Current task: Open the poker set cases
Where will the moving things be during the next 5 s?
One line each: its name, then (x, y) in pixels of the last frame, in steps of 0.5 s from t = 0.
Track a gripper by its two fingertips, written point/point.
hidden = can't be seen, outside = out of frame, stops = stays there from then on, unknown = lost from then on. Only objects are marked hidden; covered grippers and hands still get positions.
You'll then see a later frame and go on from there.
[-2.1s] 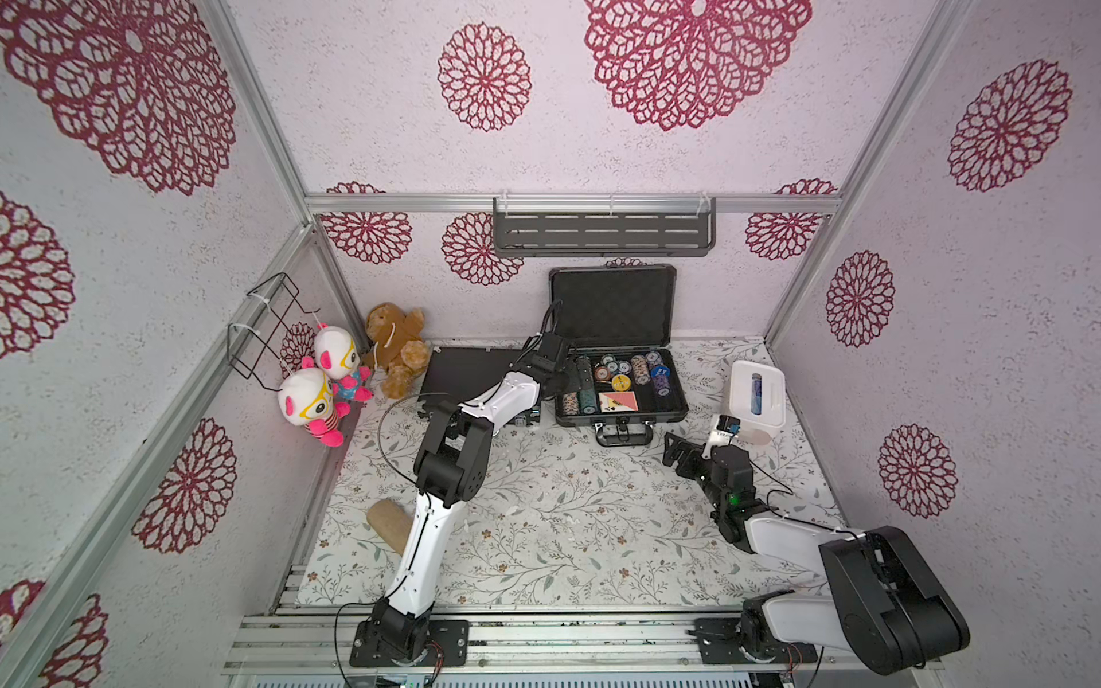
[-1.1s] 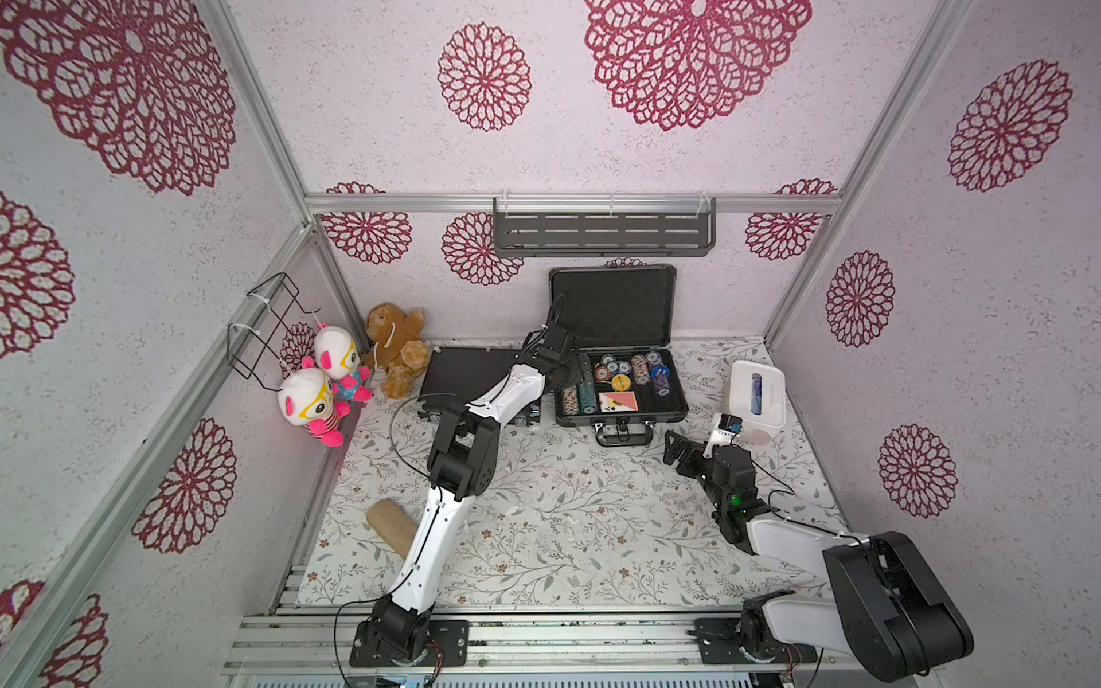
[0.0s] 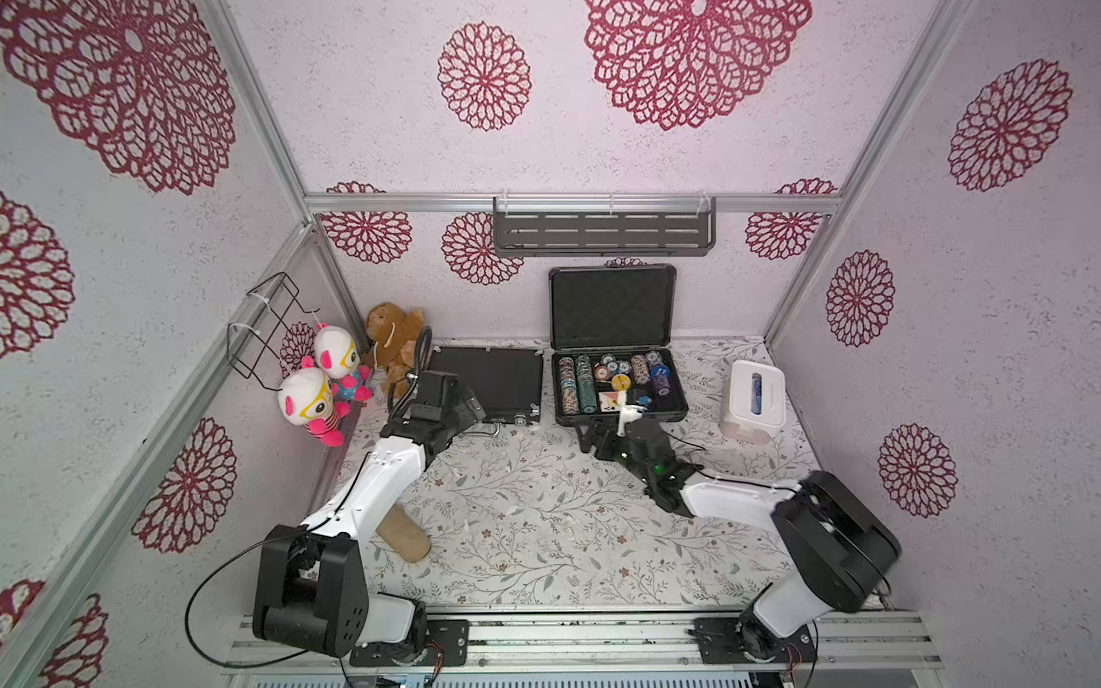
robot's left gripper: (439, 426)/(475, 403) (385, 476)/(410, 437) (383, 484)/(403, 443) (363, 481)/(381, 437) (346, 497)/(361, 449) (343, 498)/(352, 451) (361, 483)/(371, 441) (418, 456)/(429, 429) (436, 441)/(444, 417) (440, 434)/(442, 412) (432, 433)/(433, 409)
robot's right gripper: (576, 425)/(607, 429) (488, 426)/(511, 434) (475, 413)/(494, 426) (478, 414)/(489, 429) (477, 418)/(483, 433) (482, 419)/(486, 430) (491, 422)/(493, 426) (500, 419)/(501, 423) (495, 412)/(496, 416) (487, 409)/(489, 413) (485, 416)/(486, 420)

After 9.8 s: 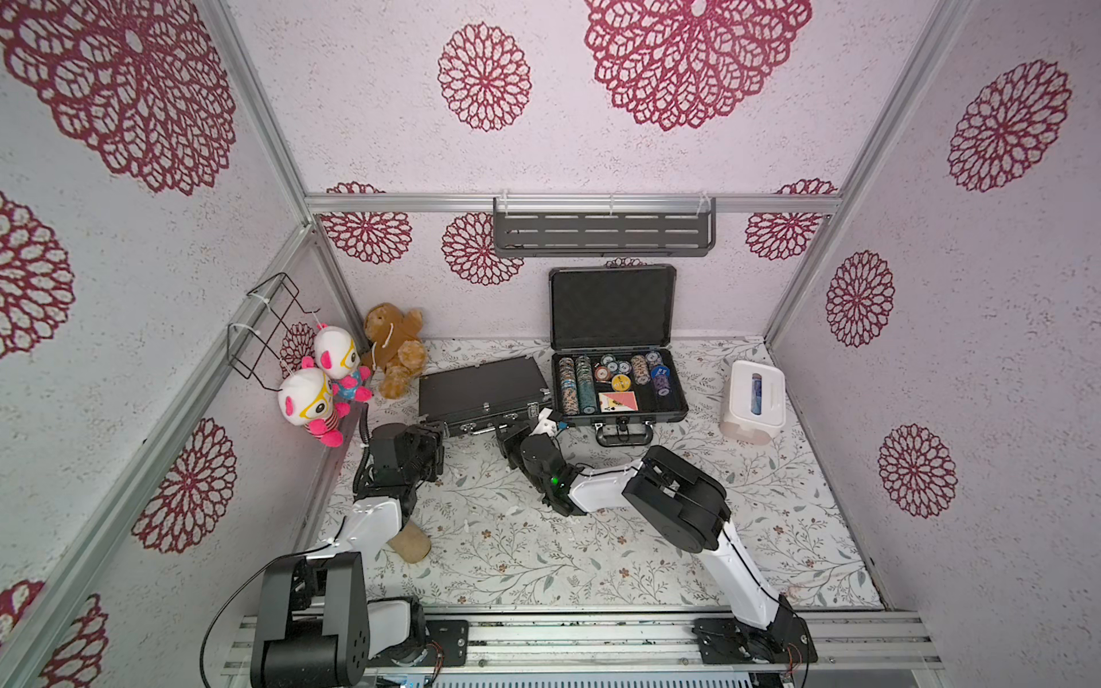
black poker case with silver handle: (485, 394) (485, 394) (485, 394) (485, 394) (485, 394) (485, 395) (485, 401) (485, 407) (483, 414) stops
robot's left gripper: (442, 446)/(442, 423) (437, 441)/(436, 421) (442, 445)/(441, 426) (441, 440)/(440, 423) (448, 437)/(446, 420) (445, 434)/(443, 419) (438, 428)/(440, 411) (423, 417)/(430, 389) (410, 453)/(421, 423) (411, 458)/(421, 428) (431, 451)/(444, 423)
robot's right gripper: (494, 417)/(495, 421) (494, 417)/(495, 421) (494, 417)/(495, 421) (494, 417)/(495, 421) (495, 417)/(496, 421) (493, 413)/(494, 417) (491, 410)/(492, 414) (497, 423)/(498, 427) (500, 439)/(502, 443) (491, 449)/(495, 455) (523, 467)/(534, 476)

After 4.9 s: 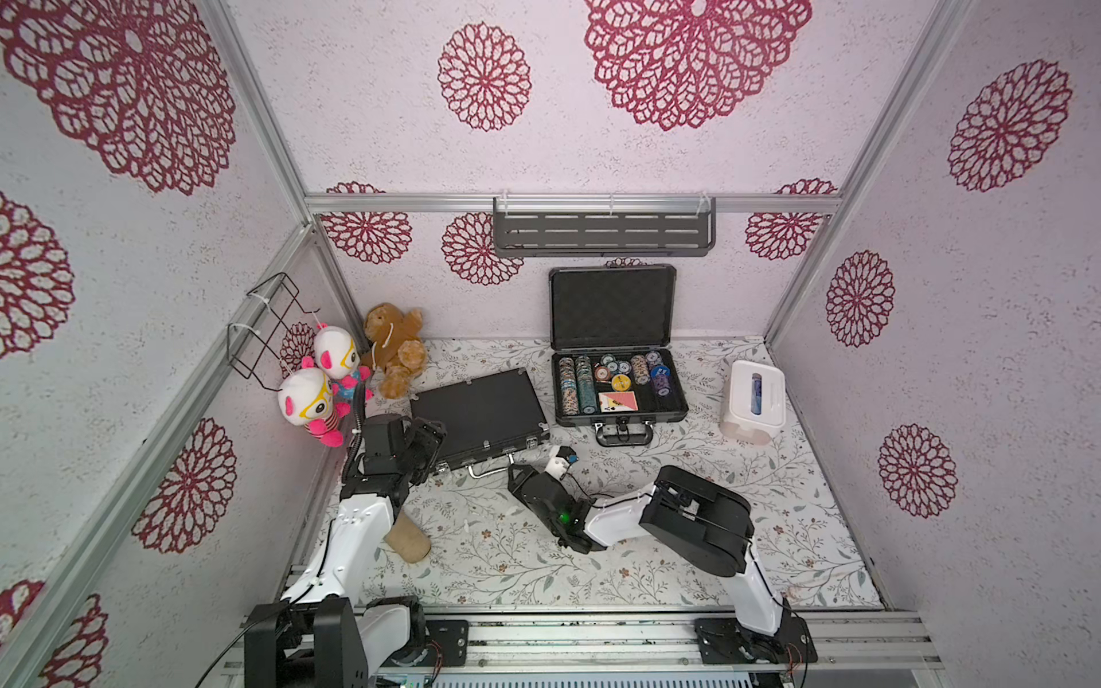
robot's left gripper: (429, 453)/(441, 425) (422, 449)/(437, 420) (404, 469)/(423, 435) (410, 447)/(433, 417) (393, 449)/(419, 419) (429, 491)/(447, 463) (443, 494)/(458, 471) (440, 477)/(459, 456) (447, 478)/(465, 457) (447, 469)/(462, 447) (449, 478)/(463, 456)
robot's right gripper: (511, 466)/(521, 475) (525, 393)/(546, 399) (524, 417)/(547, 417) (521, 430)/(544, 429) (504, 451)/(528, 448) (532, 442)/(567, 443) (575, 433)/(611, 441) (570, 436)/(604, 444) stops

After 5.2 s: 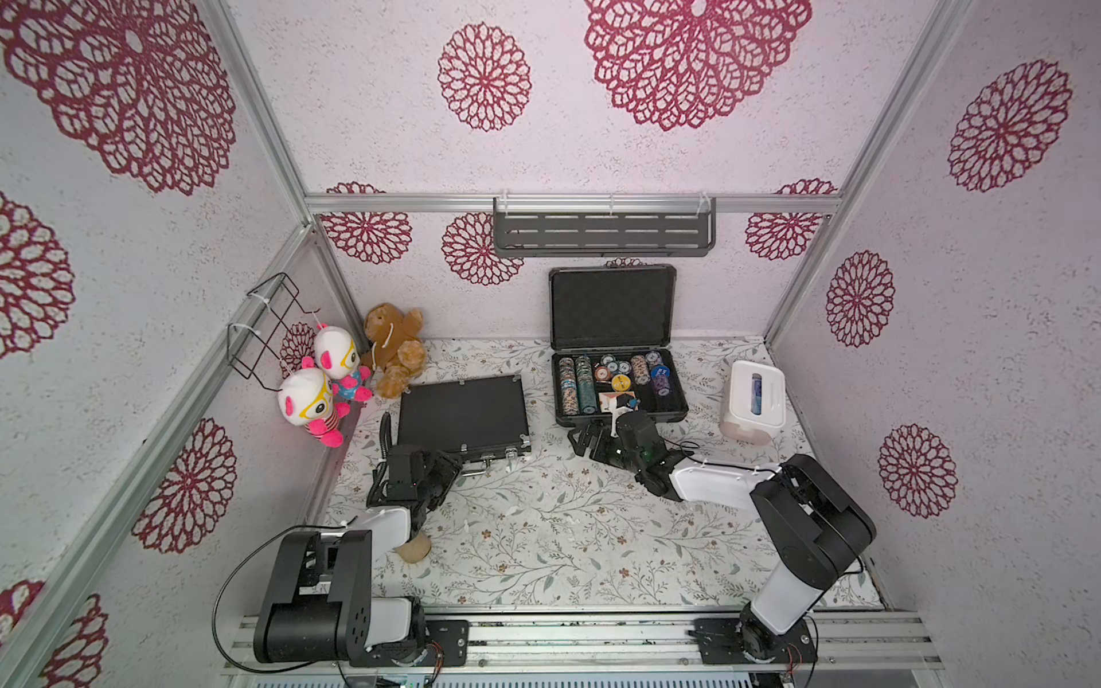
robot's left gripper: (449, 478)/(460, 457) (450, 482)/(458, 461) (450, 481)/(456, 461) (451, 478)/(455, 459) (453, 477)/(457, 458) (463, 477)/(466, 457) (471, 472)/(472, 456) (473, 474)/(473, 468) (481, 461)/(480, 455) (482, 447)/(481, 441) (488, 451)/(487, 446)
robot's right gripper: (570, 434)/(601, 444) (573, 435)/(604, 446) (575, 432)/(605, 445) (576, 433)/(606, 445) (580, 431)/(610, 444) (583, 428)/(612, 441) (586, 432)/(616, 445) (586, 431)/(616, 445) (563, 432)/(583, 450) (542, 431)/(552, 453) (530, 431)/(533, 451)

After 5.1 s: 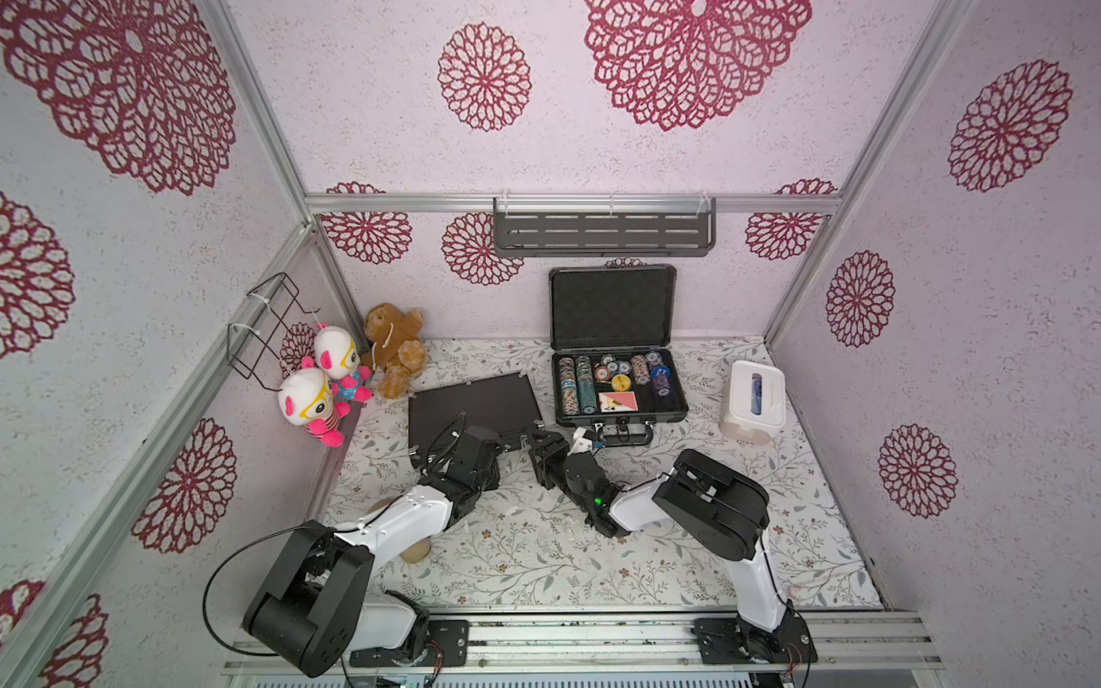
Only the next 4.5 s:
robot's left gripper: (488, 452)/(487, 447) (492, 447)/(491, 441) (493, 445)/(491, 440) (493, 445)/(492, 439) (493, 449)/(492, 443) (494, 457)/(493, 451) (492, 467)/(491, 461) (498, 469)/(494, 452) (469, 466)/(471, 434) (410, 485)/(416, 449)
robot's right gripper: (529, 429)/(532, 449) (528, 429)/(531, 449) (527, 427)/(529, 443) (527, 428)/(528, 439) (528, 434)/(530, 445) (533, 442)/(536, 452) (542, 427)/(549, 440) (556, 423)/(567, 436) (536, 426)/(554, 436) (530, 447)/(549, 456)

